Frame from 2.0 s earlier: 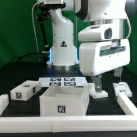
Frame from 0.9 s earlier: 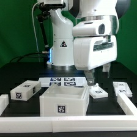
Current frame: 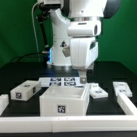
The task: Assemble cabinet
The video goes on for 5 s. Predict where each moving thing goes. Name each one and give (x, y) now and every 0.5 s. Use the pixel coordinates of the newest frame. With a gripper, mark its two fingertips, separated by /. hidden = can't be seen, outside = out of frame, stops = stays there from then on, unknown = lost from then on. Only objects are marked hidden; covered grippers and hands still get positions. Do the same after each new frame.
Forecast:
white cabinet body: (65, 100) (65, 100) (65, 100) (65, 100) (65, 100) (65, 100) (64, 99) (61, 99) (67, 100) (79, 100) (91, 101)
gripper: (84, 83)/(89, 76) (77, 85)/(83, 78) (76, 86)/(82, 79) (75, 92)/(81, 83) (75, 96)/(81, 86) (75, 96)/(80, 89) (77, 93)/(78, 92) (77, 92)/(77, 92) (77, 93)/(77, 92) (79, 93)/(79, 93) (94, 94)/(94, 93)

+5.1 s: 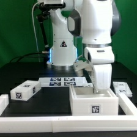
white cabinet body: (94, 101) (102, 103) (105, 104) stops
white cabinet door with handle: (122, 89) (122, 89) (122, 89) (122, 89) (122, 89) (122, 89) (122, 89) (122, 89) (122, 89) (121, 88) (113, 85)
gripper: (96, 94)/(96, 93) (109, 96)/(108, 95) (109, 97)/(108, 95) (109, 88)/(106, 81) (109, 79)/(110, 73) (111, 79)/(112, 73) (120, 83)/(119, 76) (121, 88)/(121, 81) (121, 88)/(121, 83) (122, 85)/(121, 85) (111, 81)/(111, 80)

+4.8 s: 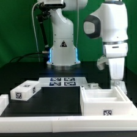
white cabinet door with handle: (118, 87) (105, 81) (103, 79) (105, 79) (106, 80) (106, 81) (107, 81) (108, 82) stops
gripper: (117, 84)/(117, 84) (103, 77)/(103, 76) (102, 76)/(102, 76) (104, 76)/(104, 75) (105, 77)/(105, 77) (106, 78)/(105, 78) (107, 78)/(107, 78) (107, 79)/(107, 79) stops

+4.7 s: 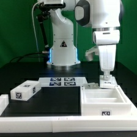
white cabinet door with handle: (108, 82) (108, 83) (109, 84) (108, 85) (108, 86) (109, 88) (110, 91) (111, 94) (113, 96) stops
gripper: (107, 79)/(107, 78) (107, 79)/(107, 78) (108, 81)/(108, 80) (107, 83)/(107, 82) (107, 82)/(107, 82) (108, 84)/(108, 84) (109, 88)/(109, 87) (110, 91)/(110, 90) (111, 93)/(111, 92) (111, 90)/(110, 86) (101, 75)/(101, 69)

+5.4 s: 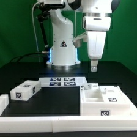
white cabinet door with handle: (97, 91) (97, 91) (97, 91) (97, 91) (97, 91) (97, 91) (97, 91) (97, 91) (94, 87) (91, 83) (88, 79)
gripper: (94, 71)/(93, 65) (96, 72)/(92, 67) (100, 74)/(91, 69) (100, 74)/(90, 70) (98, 79)/(89, 73) (98, 85)/(88, 78) (98, 90)/(89, 82) (97, 89)/(92, 84) (95, 87)/(94, 87) (92, 85)/(92, 84) (87, 75)/(86, 74)

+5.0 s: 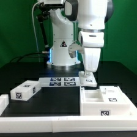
white cabinet door with handle: (88, 79) (87, 79) (88, 79) (91, 80) (90, 81) (90, 81) (91, 81) (90, 82) (90, 83) stops
gripper: (87, 75)/(86, 74) (86, 75)/(86, 74) (88, 75)/(88, 75) (91, 76)/(91, 75) (90, 77)/(90, 76) (90, 77)/(90, 77) (90, 77)/(90, 77) (90, 78)/(89, 78) (90, 79)/(90, 78) (90, 79)/(90, 79) (89, 80)/(89, 79)

